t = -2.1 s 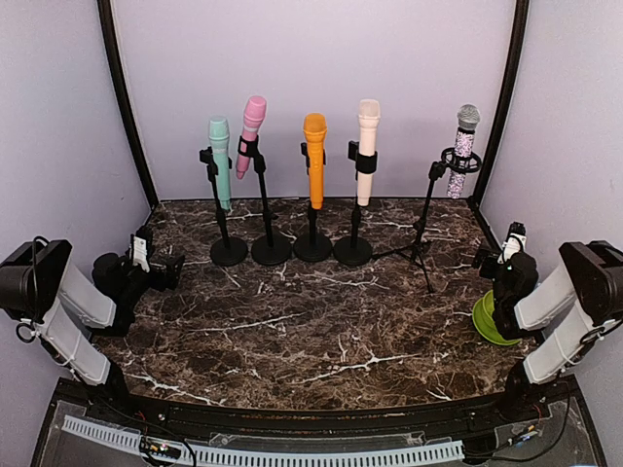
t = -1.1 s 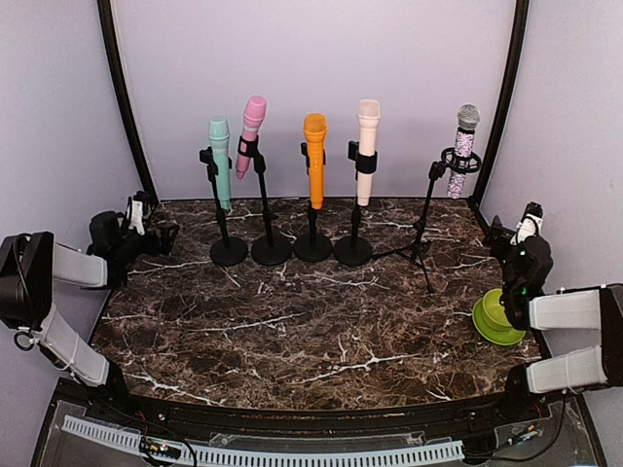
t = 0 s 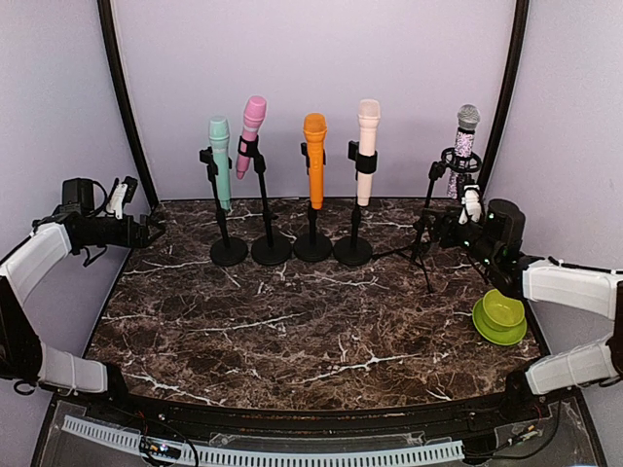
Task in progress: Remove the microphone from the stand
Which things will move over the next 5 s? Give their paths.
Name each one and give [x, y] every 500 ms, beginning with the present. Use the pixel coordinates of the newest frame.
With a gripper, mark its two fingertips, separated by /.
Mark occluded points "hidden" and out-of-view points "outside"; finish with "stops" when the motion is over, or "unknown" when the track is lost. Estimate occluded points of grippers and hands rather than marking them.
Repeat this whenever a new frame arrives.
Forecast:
glittery microphone with silver head: [461, 151] [461, 151] [460, 152] [436, 167] [395, 181] [376, 185] [363, 187] [355, 188] stops
black tripod stand with ring mount: [427, 216] [426, 217] [424, 220] [396, 237] [362, 256] [346, 261] [336, 263] [330, 264] stops
robot's left gripper: [140, 227]/[163, 230] [143, 230]/[166, 234] [144, 233]/[166, 238] [145, 232]/[166, 238] [147, 234]/[167, 240] [149, 233]/[168, 241] [153, 235]/[168, 245] [154, 229]/[166, 241] [176, 208]/[181, 226] [273, 157]/[276, 188] [333, 159]/[344, 189]
robot's right gripper: [424, 212]/[445, 209] [420, 201]/[432, 200] [422, 201]/[424, 201] [398, 221]/[400, 220] [355, 252]/[357, 251] [318, 262]/[320, 260] [309, 277]/[341, 250] [364, 211]/[394, 195] [355, 194]/[386, 181] [364, 213]/[390, 210] [368, 230]/[392, 231]

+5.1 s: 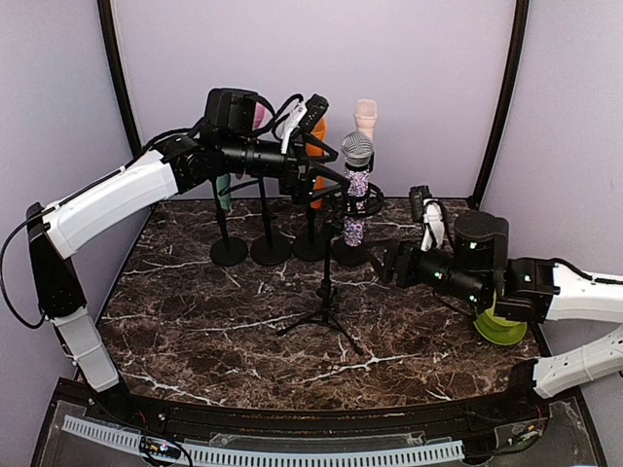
glittery microphone with silver head: [355, 188] [353, 187] [350, 187] [348, 187] [342, 188] [326, 162] [306, 127] [282, 90] [241, 140] [205, 200] [169, 256]
black tripod stand with ring mount: [330, 264] [328, 264] [326, 264] [323, 264] [316, 265] [309, 266] [301, 267] stops
robot's left gripper: [337, 157]/[349, 186] [353, 159]/[367, 184] [360, 166]/[373, 186] [363, 164]/[372, 179] [359, 165]/[365, 178] [348, 160]/[355, 173] [327, 110]/[334, 125] [293, 58]/[302, 75] [163, 118]/[176, 128] [150, 233]/[162, 236] [172, 239]/[184, 241]
robot's right gripper: [362, 246]/[387, 243] [324, 285]/[349, 271] [308, 284]/[325, 273] [306, 282]/[320, 274] [306, 278]/[309, 276] [293, 275]/[296, 274] [284, 280]/[287, 278] [284, 279]/[287, 278] [286, 277]/[288, 276] [290, 276]/[293, 275] [291, 276]/[294, 275]

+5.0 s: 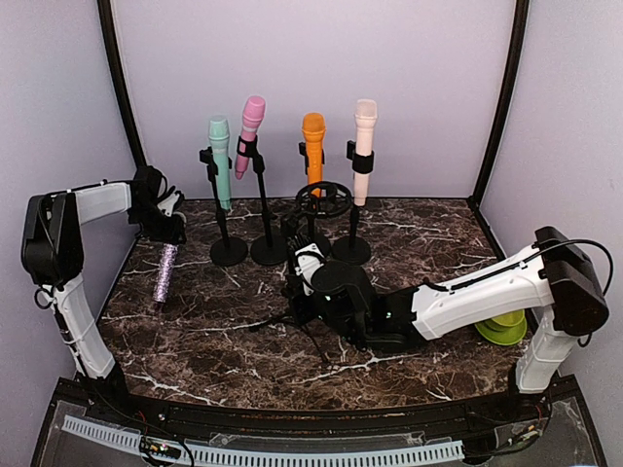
robot's left gripper: [172, 239]/[184, 241] [178, 241]/[189, 243] [177, 243]/[193, 246] [175, 235]/[195, 238] [178, 216]/[194, 225] [194, 228]/[207, 238] [195, 228]/[209, 236] [195, 224]/[208, 233] [194, 221]/[206, 232] stops
robot's right gripper: [291, 276]/[294, 275] [290, 275]/[293, 274] [290, 275]/[293, 274] [285, 275]/[314, 261] [320, 278]/[340, 269] [267, 302]/[289, 293] [282, 289]/[289, 288] [294, 295]/[304, 291] [261, 288]/[305, 278] [275, 289]/[298, 285] [284, 297]/[299, 290]

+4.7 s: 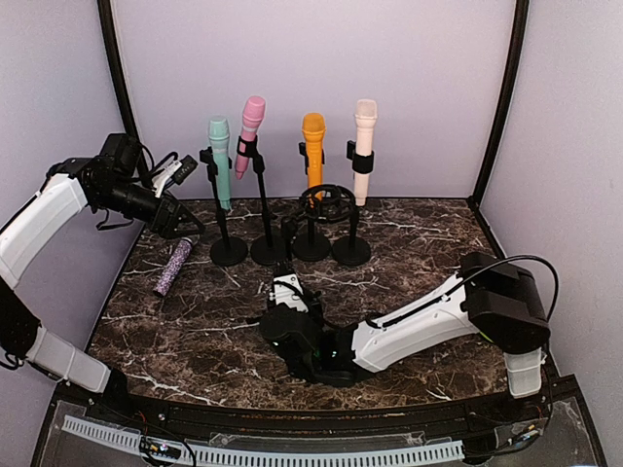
black tripod stand with ring mount: [296, 270] [292, 271] [286, 271] [285, 271] [285, 271] [287, 272] [284, 273] [267, 277] stops
robot's left gripper: [193, 218]/[204, 230] [193, 220]/[203, 232] [188, 225]/[198, 240] [198, 224]/[206, 238] [197, 222]/[204, 237] [196, 221]/[203, 237] [196, 221]/[203, 237] [195, 219]/[202, 235] [197, 216]/[202, 232] [197, 205]/[203, 219] [198, 199]/[205, 212]
robot's right gripper: [279, 288]/[295, 284] [280, 306]/[294, 296] [271, 315]/[281, 292] [268, 317]/[295, 283] [266, 309]/[293, 295] [277, 300]/[298, 291] [287, 300]/[294, 296] [263, 301]/[267, 294] [261, 314]/[284, 276] [280, 288]/[319, 255] [270, 308]/[292, 278]

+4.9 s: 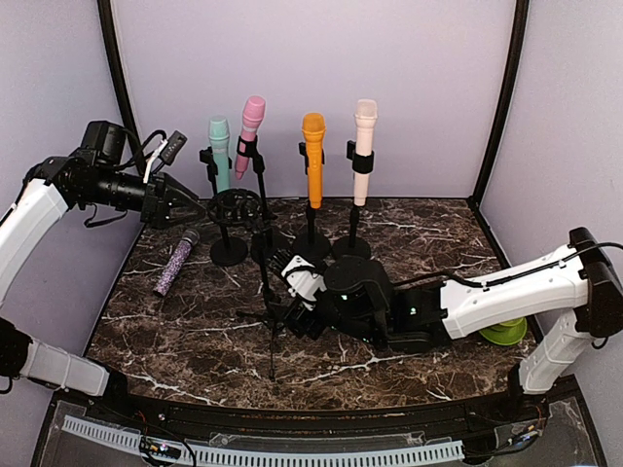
black tripod stand with ring mount: [264, 278] [264, 278] [264, 278] [264, 278] [264, 278] [264, 278] [263, 278] [260, 277] [257, 281] [254, 284] [252, 287]
robot's right gripper: [271, 304]/[296, 273] [267, 309]/[284, 288] [269, 311]/[277, 301] [267, 315]/[283, 296] [275, 308]/[289, 291] [271, 306]/[281, 294] [272, 304]/[277, 298] [270, 297]/[275, 293] [268, 302]/[272, 298] [266, 309]/[270, 305] [266, 315]/[270, 313]

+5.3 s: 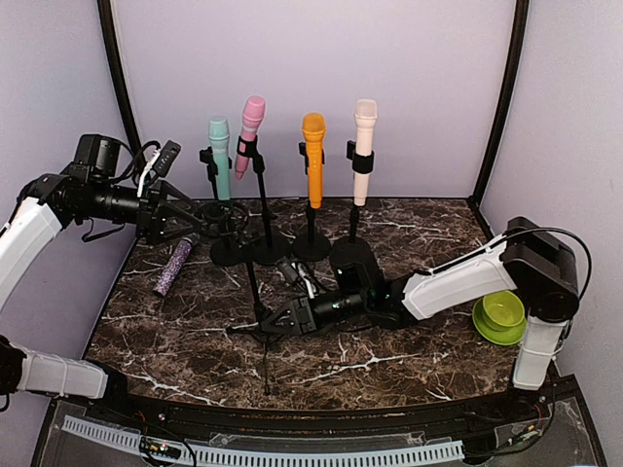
black tripod stand with ring mount: [251, 289] [251, 290] [251, 290] [251, 290] [251, 290] [251, 290] [251, 290] [248, 296] [248, 297] [245, 288] [237, 268]
robot's left gripper: [197, 207]/[200, 225] [197, 212]/[200, 230] [195, 212]/[198, 230] [195, 212]/[198, 230] [195, 211]/[198, 230] [195, 210]/[198, 229] [194, 209]/[198, 228] [192, 227]/[194, 248] [186, 230]/[187, 254] [178, 253]/[178, 281] [188, 251]/[184, 280]
robot's right gripper: [265, 327]/[270, 325] [269, 322]/[293, 312] [293, 304]/[323, 276] [268, 330]/[281, 304] [264, 325]/[272, 310] [265, 322]/[269, 314] [265, 320]/[269, 314] [261, 330]/[270, 317] [253, 327]/[269, 301] [246, 288]/[248, 286] [215, 231]/[218, 228]

